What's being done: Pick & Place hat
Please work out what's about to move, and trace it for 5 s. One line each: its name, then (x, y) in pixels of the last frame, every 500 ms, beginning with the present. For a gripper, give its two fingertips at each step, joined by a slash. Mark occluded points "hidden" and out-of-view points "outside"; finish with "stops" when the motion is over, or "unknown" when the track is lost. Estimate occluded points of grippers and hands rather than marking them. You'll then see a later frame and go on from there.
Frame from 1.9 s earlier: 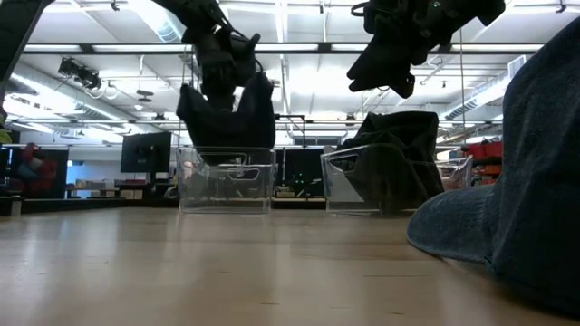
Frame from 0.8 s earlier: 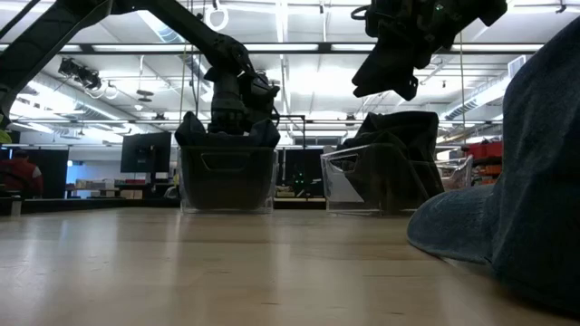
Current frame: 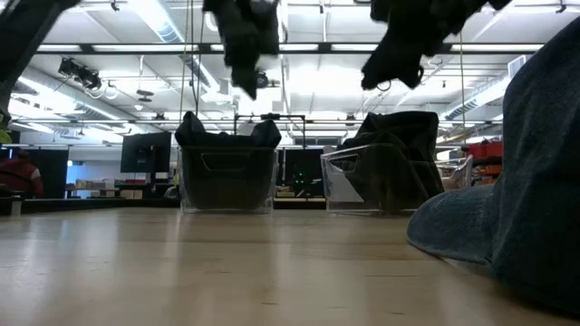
blue denim cap: (524, 186) (524, 186) (524, 186) (491, 200) (465, 204) (458, 201) (458, 201) (443, 168) (279, 31) (258, 63) (240, 134)
robot's left gripper: (254, 100)/(254, 95) (262, 35)/(259, 29) (249, 115)/(247, 113) (242, 119)/(240, 117) (238, 122)/(235, 120) (239, 122)/(236, 119) (241, 119)/(239, 117) (227, 47)/(225, 45) (206, 7)/(205, 5) stops
robot's right gripper: (363, 76)/(363, 86) (452, 5)/(439, 31) outside (529, 226)/(506, 235) (489, 196)/(488, 196) (445, 127)/(432, 135) (456, 176)/(425, 185) (447, 162)/(445, 163) (278, 13)/(278, 13) (257, 27)/(256, 27) (246, 122)/(246, 122)

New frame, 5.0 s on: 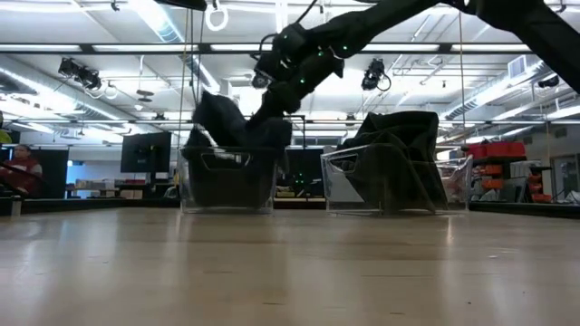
black cap: (228, 174) (228, 175) (241, 177) stops
blue denim cap: (240, 134) (239, 129) (239, 138) (244, 149) (247, 145) stops
clear plastic bin: (227, 180) (227, 180) (242, 179) stops
robot's left gripper: (206, 8)/(205, 6) (201, 17)/(200, 15) (200, 20)/(199, 18) (196, 26)/(195, 23) (193, 21)/(192, 18) outside (129, 17)/(127, 10) (135, 23)/(134, 17) (142, 13)/(139, 6) (149, 42)/(147, 36) (150, 48)/(148, 41)
robot's right gripper: (246, 122)/(246, 122) (242, 119)/(242, 119) (245, 131)/(245, 131) (264, 139)/(263, 136) (312, 80)/(310, 79) outside/(393, 0) (421, 45)/(419, 49) (445, 71)/(442, 75) (450, 74)/(447, 78) (455, 67)/(450, 71) (451, 89)/(447, 92)

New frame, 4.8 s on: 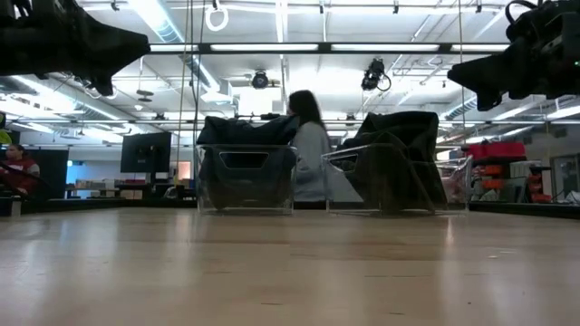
robot's right gripper: (451, 72)/(447, 76) (451, 92)/(446, 95) stops

